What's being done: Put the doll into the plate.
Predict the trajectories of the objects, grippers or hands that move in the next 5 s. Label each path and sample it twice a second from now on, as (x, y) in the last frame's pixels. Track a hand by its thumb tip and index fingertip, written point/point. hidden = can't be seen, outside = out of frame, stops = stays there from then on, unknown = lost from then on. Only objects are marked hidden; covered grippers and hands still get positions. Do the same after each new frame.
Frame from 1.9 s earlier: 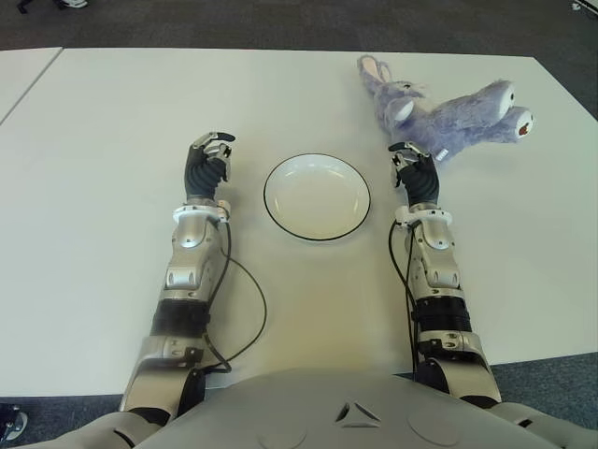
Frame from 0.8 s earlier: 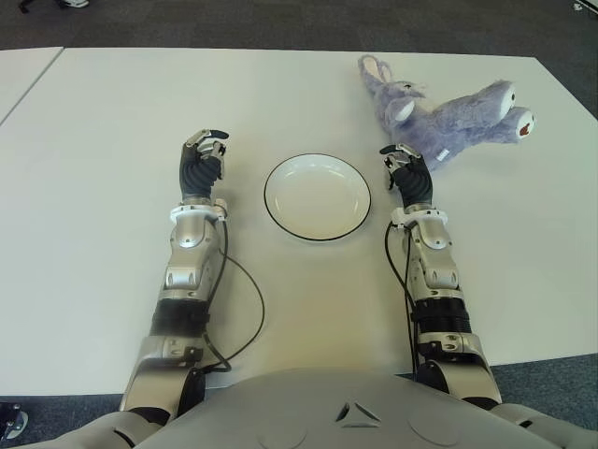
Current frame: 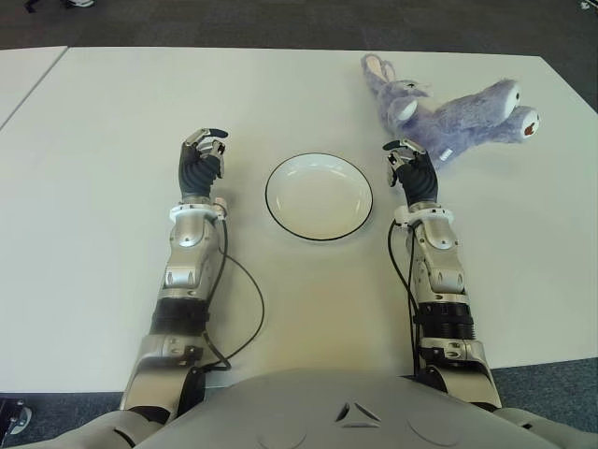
purple plush rabbit: (445, 117) (452, 119) (454, 120) (457, 120) (460, 121) stops
right robot hand: (390, 157)/(383, 148) (402, 132)/(394, 121) (409, 121)/(402, 109) (412, 107)/(405, 95) (417, 92)/(411, 78) (410, 87)/(413, 61) (394, 89)/(411, 46) (389, 104)/(407, 51) (390, 115)/(406, 59) (398, 120)/(413, 66) (406, 124)/(423, 69)

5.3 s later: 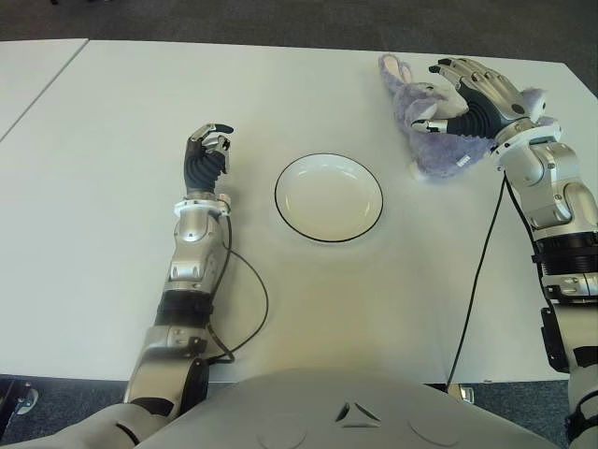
purple plush rabbit: (462, 123) (462, 124) (462, 125) (461, 127) (459, 128) (456, 129) (451, 127) (447, 125) (447, 125) (449, 122) (452, 119)
left robot hand: (228, 141)/(234, 130) (228, 141)/(233, 130) (227, 140)/(233, 129) (225, 139)/(230, 128) (223, 139)/(228, 128) (220, 138)/(225, 127) (215, 137)/(219, 124) (211, 135)/(215, 122) (209, 133)/(213, 120) stops
right robot hand: (411, 123)/(429, 68) (417, 127)/(433, 76) (423, 130)/(438, 83) (423, 138)/(436, 94) (419, 142)/(438, 99) (416, 145)/(439, 104) (412, 143)/(439, 107) (410, 142)/(440, 110) (411, 143)/(442, 110) (420, 137)/(446, 108) (430, 130)/(450, 105)

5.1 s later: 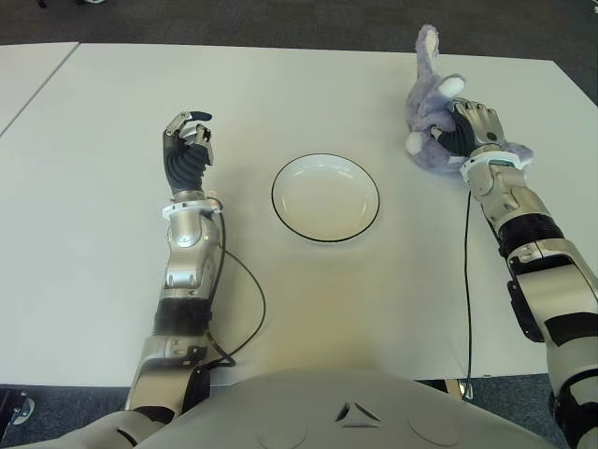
purple plush rabbit: (452, 119) (456, 119) (459, 119) (457, 114) (451, 105) (445, 96) (435, 85) (417, 78) (383, 86) (358, 95) (336, 104)
left robot hand: (207, 131)/(211, 117) (207, 131)/(211, 117) (207, 131)/(210, 117) (209, 132)/(212, 119) (212, 135)/(216, 122) (216, 137)/(220, 125) (220, 138)/(224, 127) (223, 138)/(227, 126) stops
right robot hand: (433, 129)/(451, 104) (440, 125)/(458, 103) (447, 121)/(465, 102) (450, 113)/(469, 96) (452, 103)/(471, 86) (451, 93)/(471, 76) (443, 83)/(462, 62) (431, 79)/(448, 55) (401, 94)/(417, 67) (379, 102)/(393, 74) (358, 110)/(370, 81)

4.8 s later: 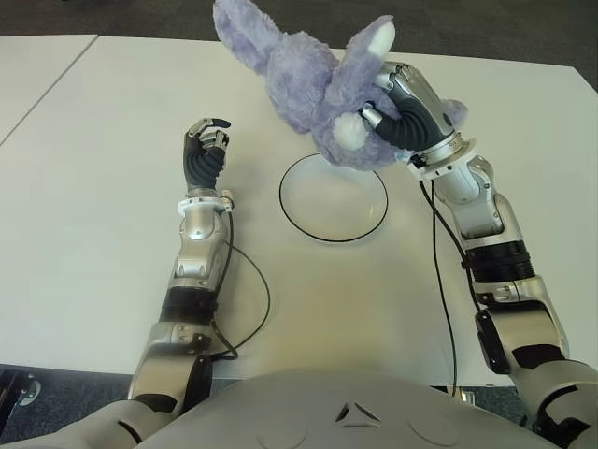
purple plush rabbit: (341, 101) (326, 109) (321, 117) (322, 128) (326, 138) (332, 140) (339, 138) (345, 142) (347, 150) (355, 160) (363, 165)
left robot hand: (226, 137)/(231, 124) (227, 137)/(231, 124) (228, 137)/(232, 125) (228, 137)/(232, 125) (227, 138)/(231, 126) (226, 138)/(230, 126) (222, 138)/(227, 126) (218, 138)/(222, 126) (216, 137)/(219, 125) stops
right robot hand: (364, 108)/(377, 79) (347, 115)/(358, 85) (342, 122)/(351, 93) (341, 132)/(348, 104) (343, 141)/(350, 113) (349, 143)/(355, 114) (357, 140)/(364, 111) (365, 142)/(371, 115) (367, 148)/(371, 121) (372, 153)/(371, 129) (376, 157)/(371, 133)

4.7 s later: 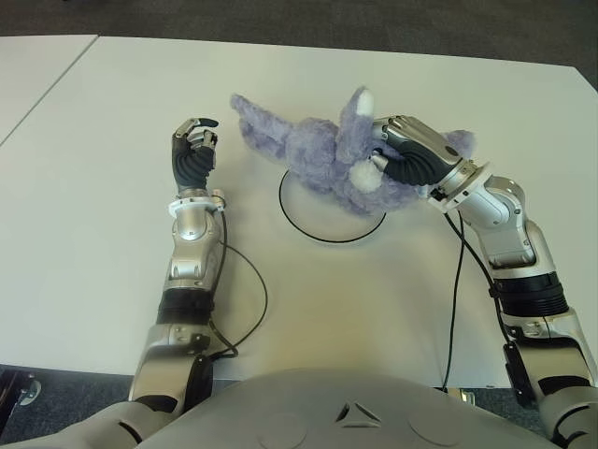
purple plush rabbit: (359, 163) (365, 166) (367, 167) (367, 169) (368, 177) (370, 183) stops
white plate with dark rim: (334, 197) (343, 197) (348, 196) stops
right robot hand: (375, 154)/(371, 131) (377, 159)/(371, 134) (377, 161)/(371, 136) (377, 165)/(372, 139) (366, 183)/(373, 145) (369, 180)/(370, 144) (372, 178)/(368, 143) (374, 174)/(369, 141) (377, 173)/(371, 140) (396, 133)/(384, 113) (424, 96)/(400, 86)

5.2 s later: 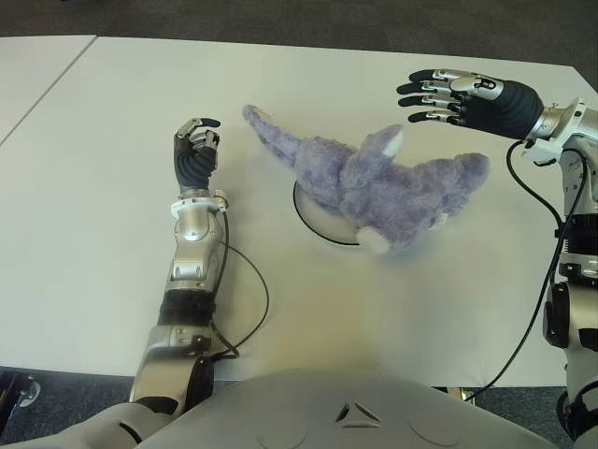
purple plush rabbit: (374, 184) (374, 184) (374, 184) (374, 184) (374, 184) (374, 184) (374, 181) (373, 178) (372, 178) (368, 177) (364, 176)
right robot hand: (450, 85)/(408, 77) (455, 72)/(425, 50) (459, 59)/(442, 23) (462, 55)/(457, 21) (465, 54)/(471, 25) (476, 65)/(488, 43) (482, 87)/(496, 69) (477, 110)/(489, 95) (468, 114)/(477, 100) (447, 121)/(455, 108) (431, 126)/(436, 114)

